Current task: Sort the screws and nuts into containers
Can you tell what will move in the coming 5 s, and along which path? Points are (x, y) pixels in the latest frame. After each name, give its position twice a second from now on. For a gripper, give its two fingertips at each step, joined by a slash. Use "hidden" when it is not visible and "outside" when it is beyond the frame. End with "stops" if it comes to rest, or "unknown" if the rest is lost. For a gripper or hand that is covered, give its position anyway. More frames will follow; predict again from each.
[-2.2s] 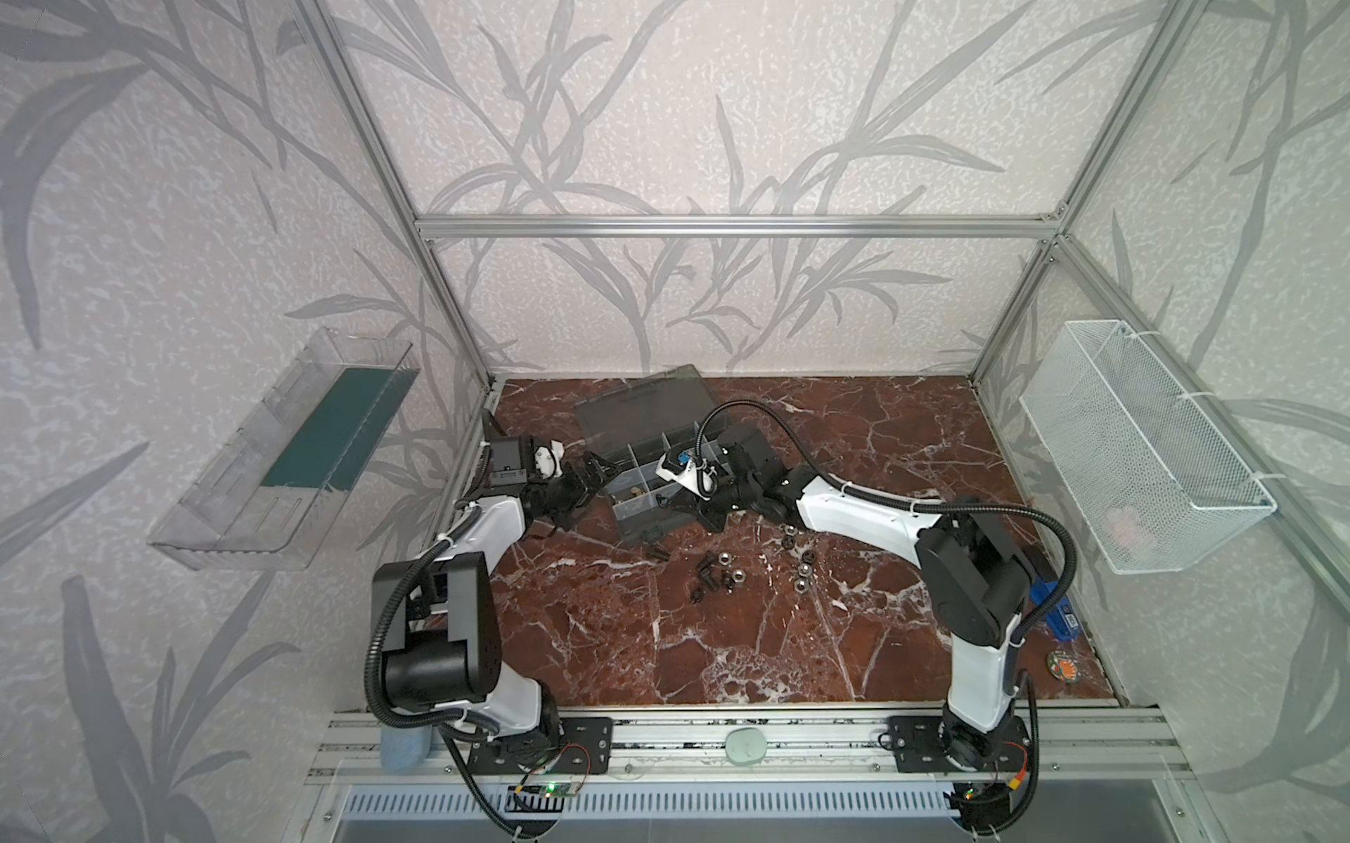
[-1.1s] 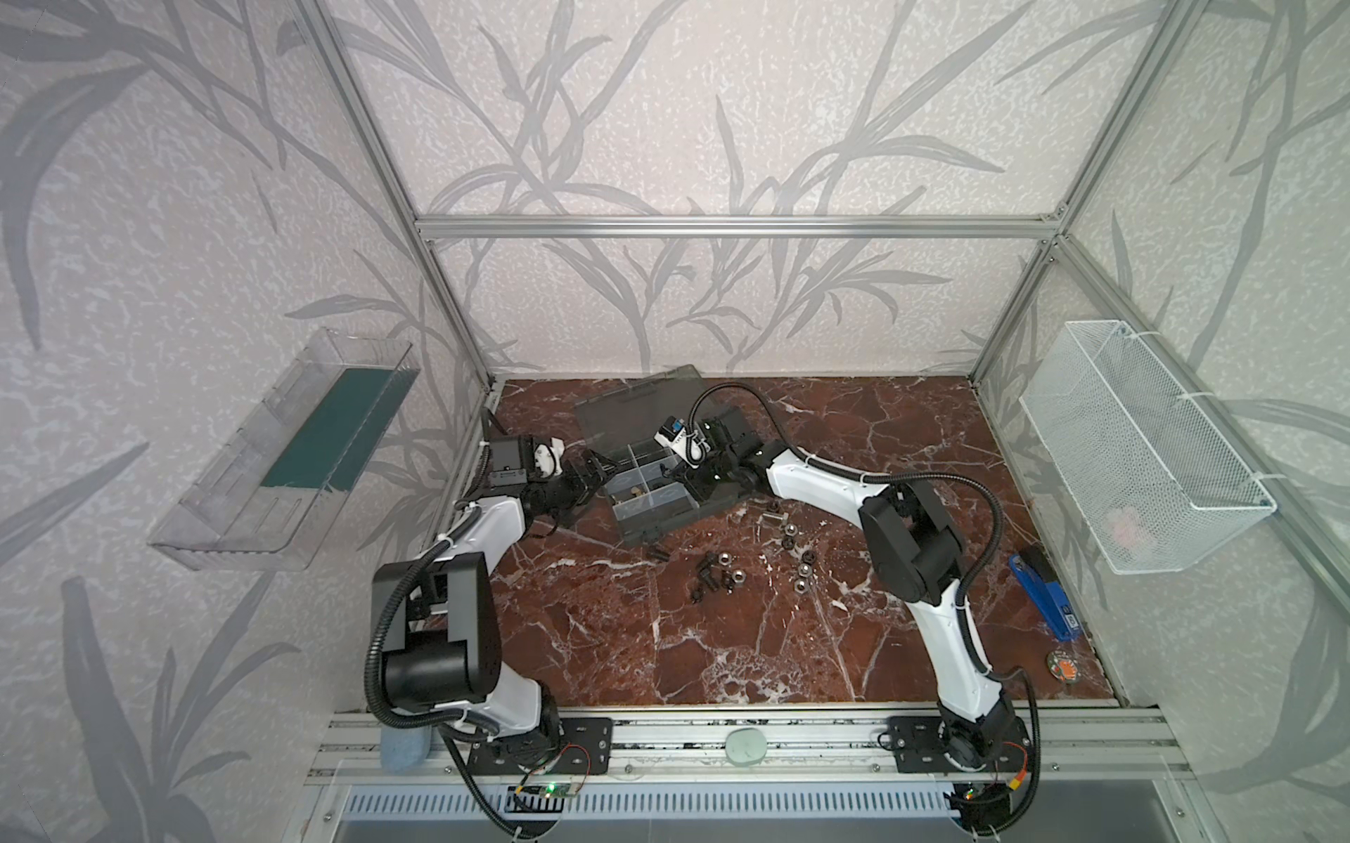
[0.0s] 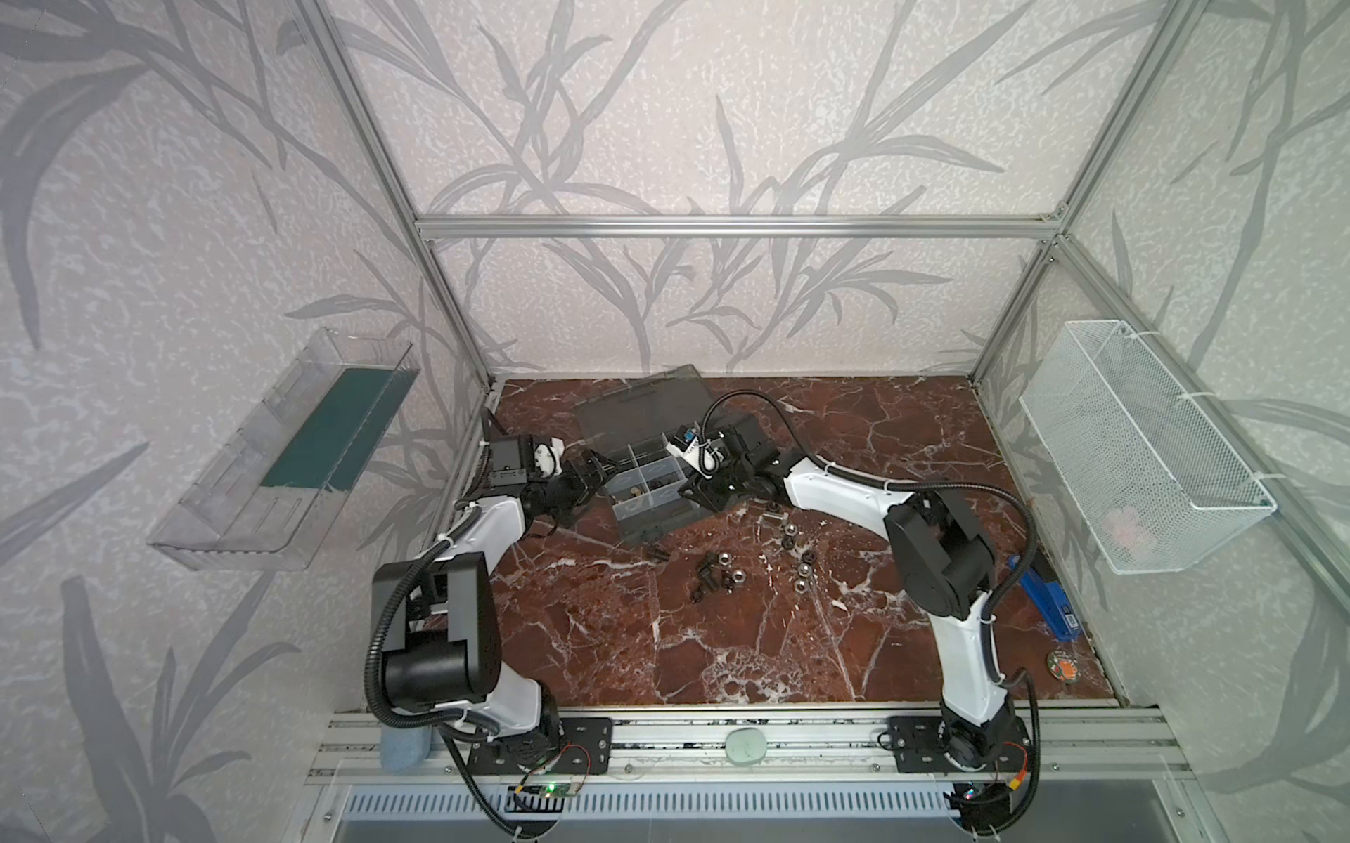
robot's right gripper: (679, 491)/(687, 479) (692, 529)/(700, 512) (697, 590)/(701, 568) (693, 610)/(693, 587) (688, 615)/(687, 593) (690, 618)/(688, 598) (688, 612)/(688, 603) (690, 603)/(690, 601) (677, 546)/(677, 545) (648, 470)/(649, 469) (652, 454)/(653, 453)

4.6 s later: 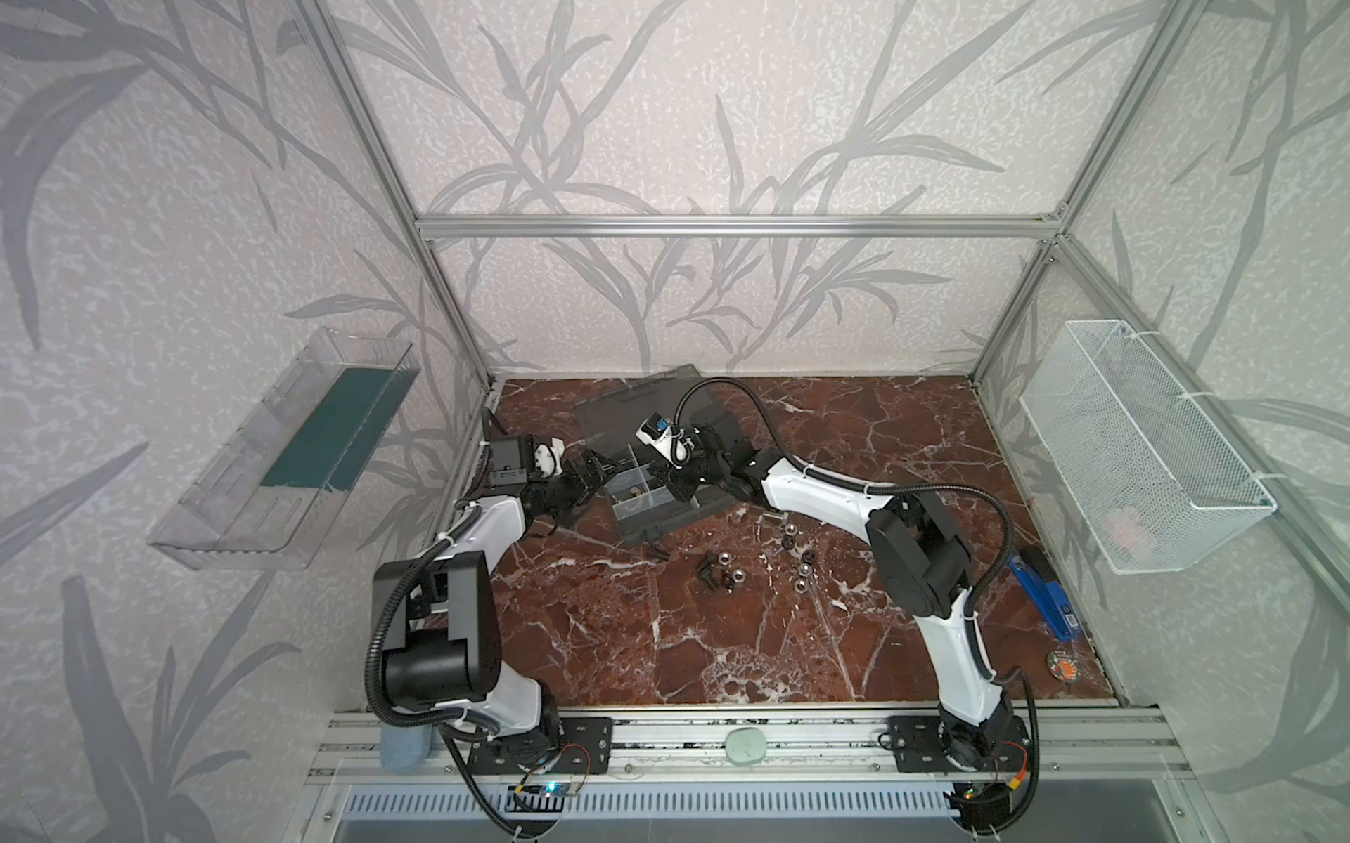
robot's right gripper: (649, 469)/(650, 467) (653, 455)/(654, 454) (653, 458)/(654, 457) (650, 463)/(657, 456) (649, 466)/(663, 452) (674, 475)/(690, 457) (715, 542)/(731, 526) (715, 572)/(728, 558) (714, 584)/(726, 572) stops

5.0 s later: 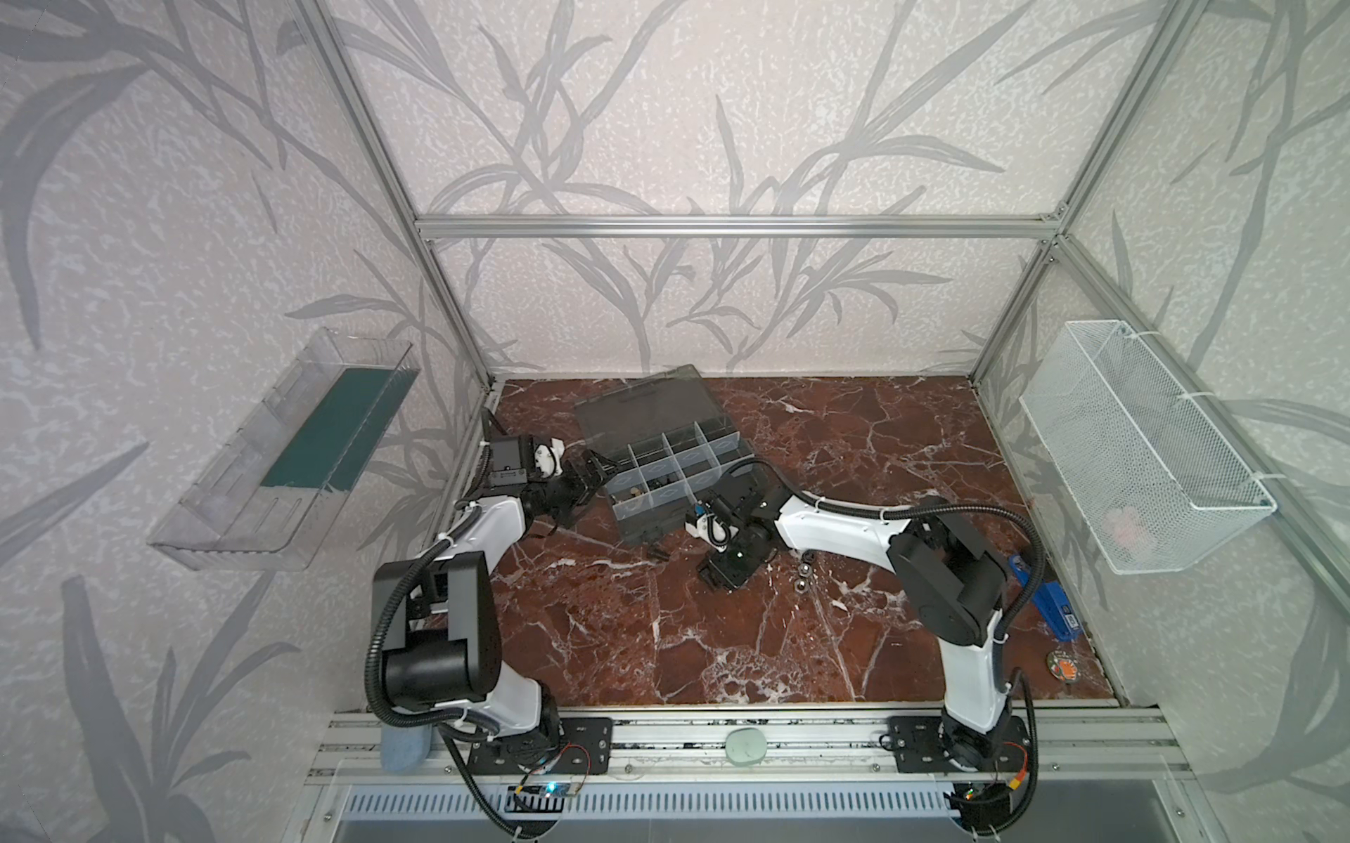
black screw: (717, 575) (717, 571) (713, 529) hidden hidden hidden hidden hidden (667, 474) stops
robot's right gripper: (718, 580)/(721, 577) (717, 576)/(718, 575) (697, 507)/(698, 506) (665, 463)/(666, 462) (656, 453)/(657, 452) (657, 460)/(658, 460) (655, 464)/(662, 457) (659, 470)/(671, 459) (683, 474)/(696, 462) (721, 504)/(735, 490) (746, 525)/(762, 510)

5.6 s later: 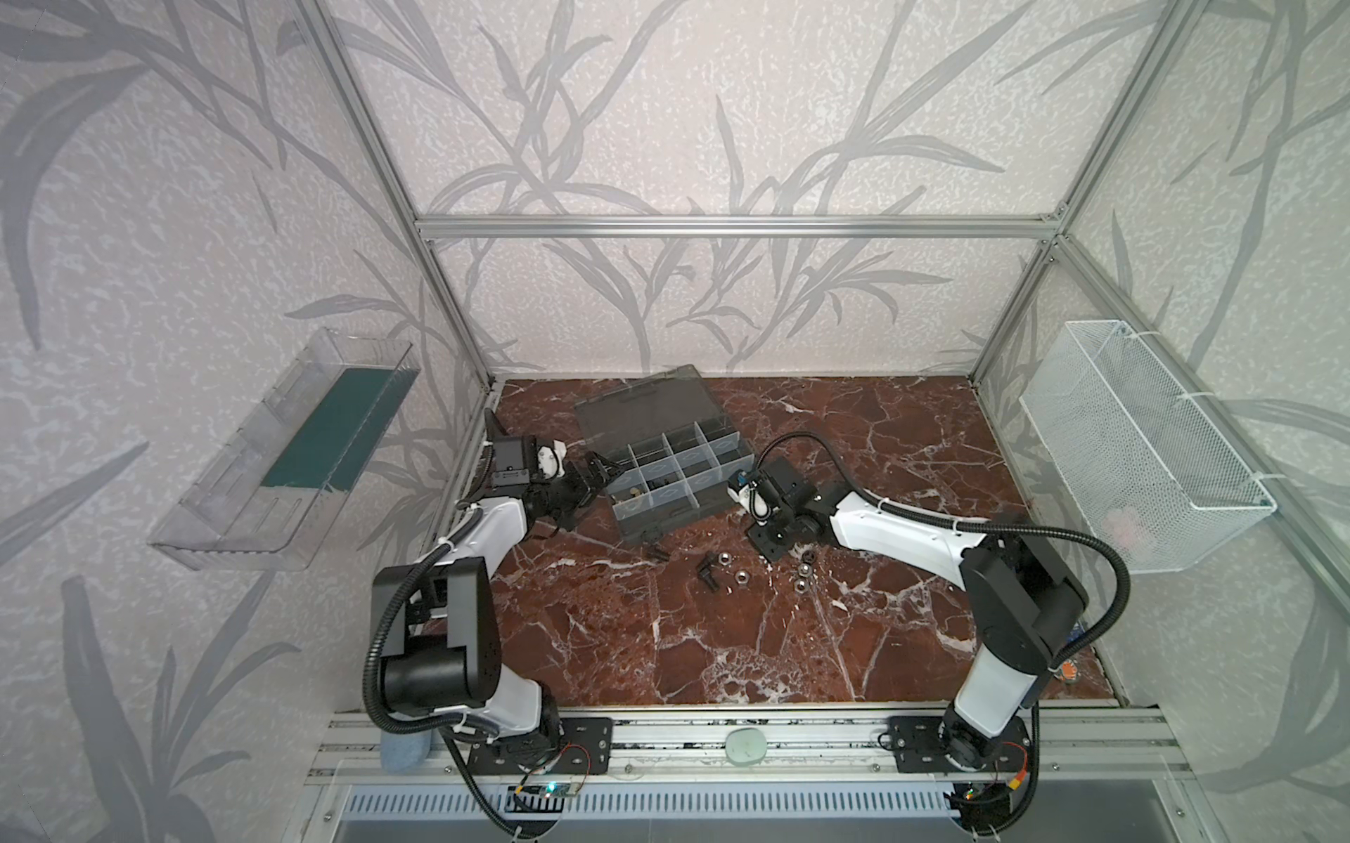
robot's right gripper: (752, 542)/(768, 528) (741, 562)/(755, 548) (733, 585)/(748, 569) (733, 588)/(747, 572) (732, 589)/(741, 578) (734, 584)/(739, 577) (722, 519)/(728, 512) (701, 453)/(708, 447) stops

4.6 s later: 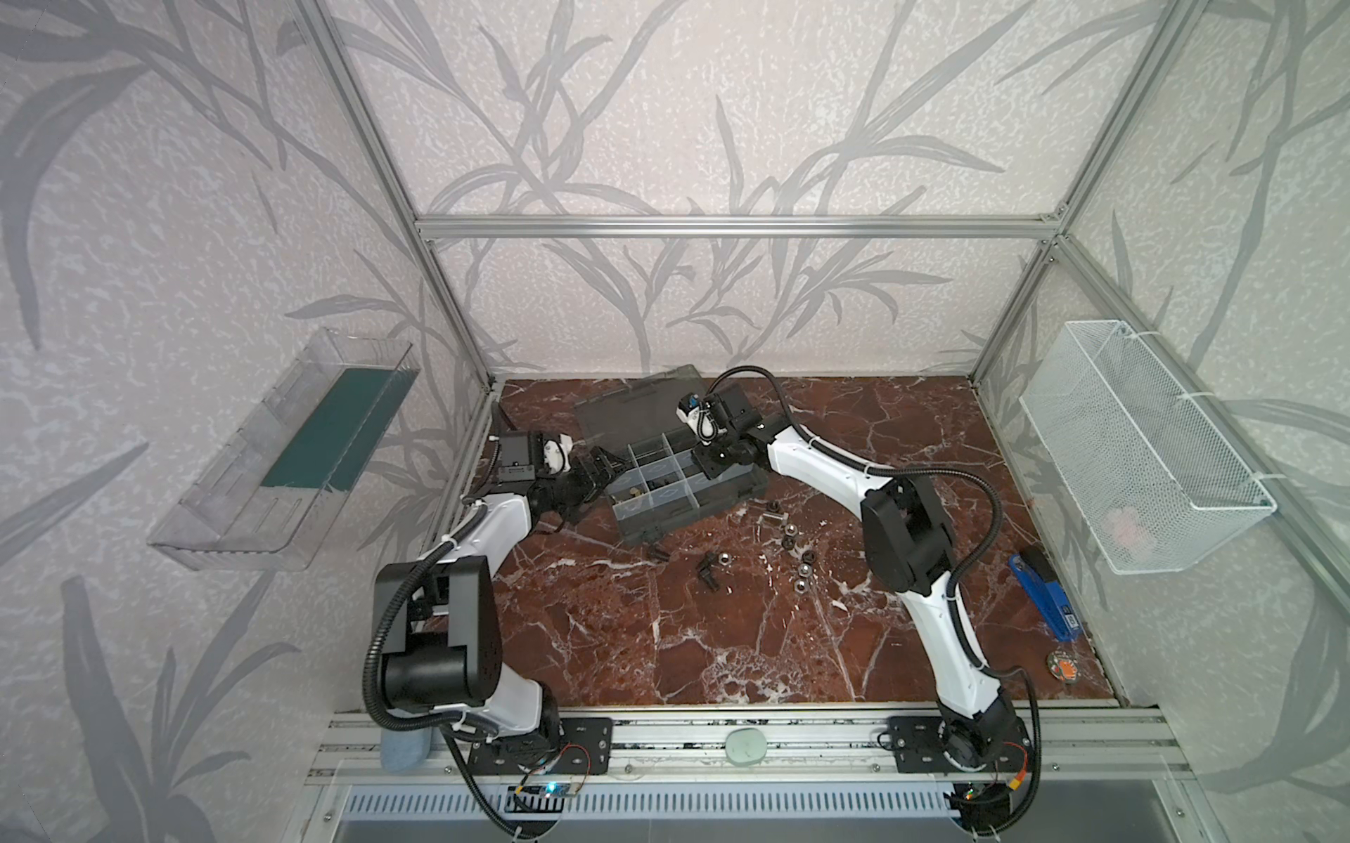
robot's right gripper: (694, 458)/(701, 452) (695, 459)/(702, 454) (693, 460)/(705, 451) (705, 482)/(716, 469) (731, 560)/(740, 546) (722, 575)/(730, 560) (722, 570)/(730, 555) (720, 569)/(728, 554) (720, 563)/(725, 555) (727, 558)/(732, 550) (710, 478)/(715, 471)

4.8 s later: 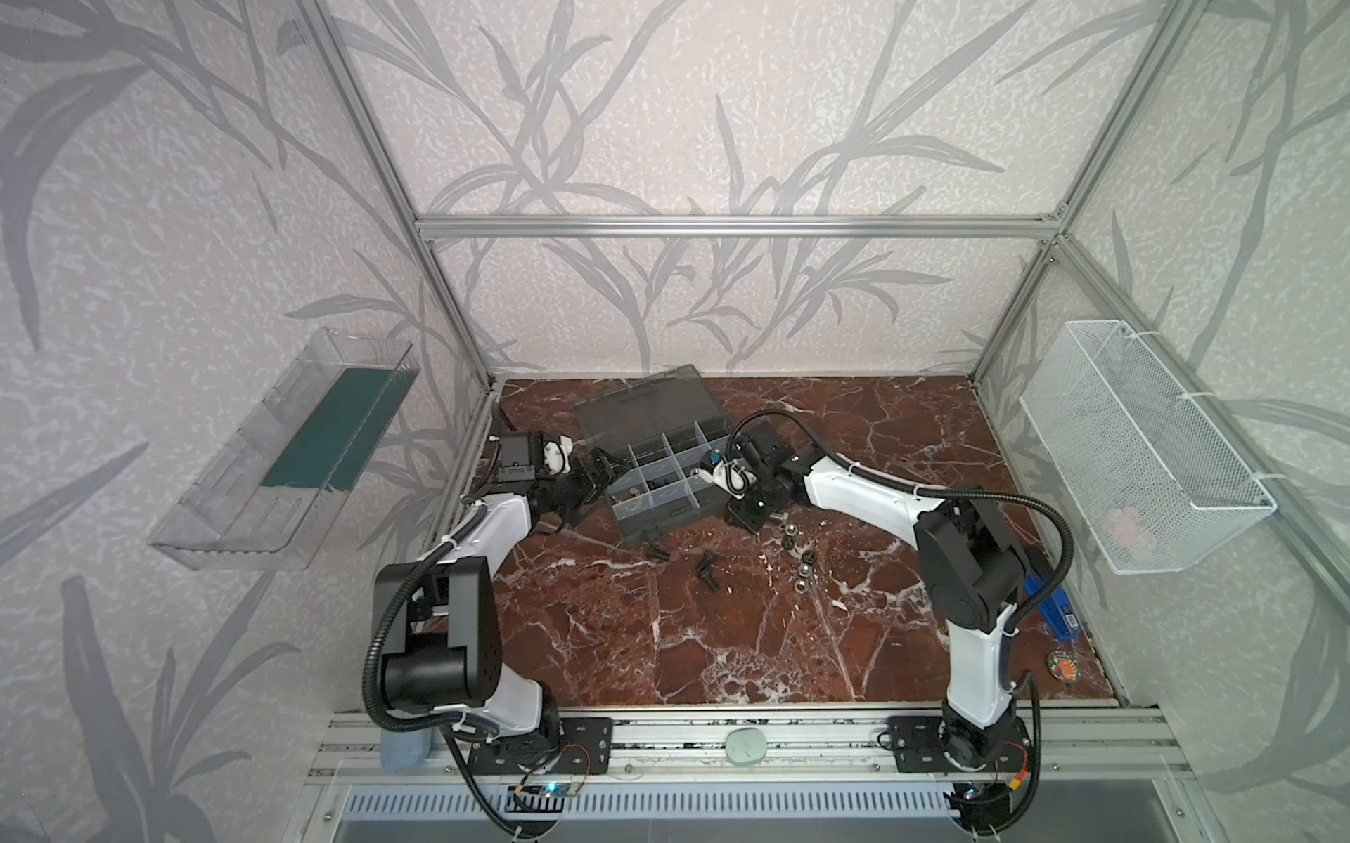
robot's right gripper: (725, 522)/(731, 514) (697, 450)/(703, 443) (695, 450)/(702, 444) (695, 452)/(703, 445) (697, 458)/(709, 446) (745, 494)/(761, 481) (792, 562)/(816, 555) (792, 578)/(816, 576) (787, 589)/(808, 587) (791, 586)/(801, 584) (738, 490)/(746, 486)

